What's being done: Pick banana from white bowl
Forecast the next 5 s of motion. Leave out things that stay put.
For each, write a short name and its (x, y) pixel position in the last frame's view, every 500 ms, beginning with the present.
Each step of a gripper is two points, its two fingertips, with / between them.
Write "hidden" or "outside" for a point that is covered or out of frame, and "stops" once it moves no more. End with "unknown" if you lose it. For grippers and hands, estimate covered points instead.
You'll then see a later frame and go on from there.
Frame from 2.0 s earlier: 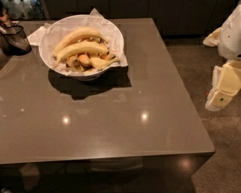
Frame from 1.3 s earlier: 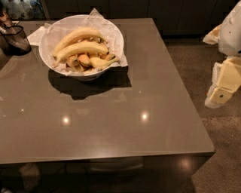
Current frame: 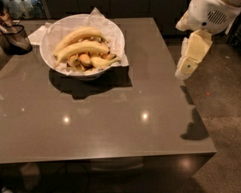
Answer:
robot gripper: (181, 77)/(177, 27) (168, 67)/(165, 21) (158, 62)/(155, 17) (148, 58)/(144, 12) (137, 52)/(130, 7) (128, 49)/(121, 5) (115, 44)/(107, 2) (102, 42)/(94, 7) (96, 43)/(90, 13) (95, 48)/(90, 19) (96, 50)/(92, 23)

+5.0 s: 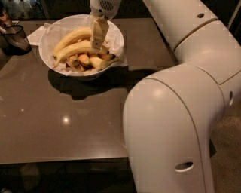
large yellow banana: (80, 50) (80, 50) (80, 50) (80, 50) (80, 50) (80, 50) (78, 52) (78, 51) (78, 48) (77, 45) (75, 44)
robot gripper: (96, 50)/(92, 23) (93, 53)/(91, 28) (92, 55)/(90, 31) (91, 58)/(90, 34) (91, 59)/(90, 36) (91, 60)/(91, 39) (91, 57)/(91, 44) (90, 55)/(90, 44) (89, 51)/(88, 39) (89, 47)/(87, 36) (87, 46)/(84, 34)

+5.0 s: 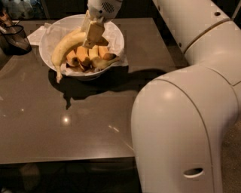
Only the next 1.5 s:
large yellow banana: (75, 44) (73, 39) (70, 35) (68, 33)
robot gripper: (87, 46)/(84, 34) (86, 42)/(82, 28) (84, 38)/(79, 23) (82, 37)/(77, 20)

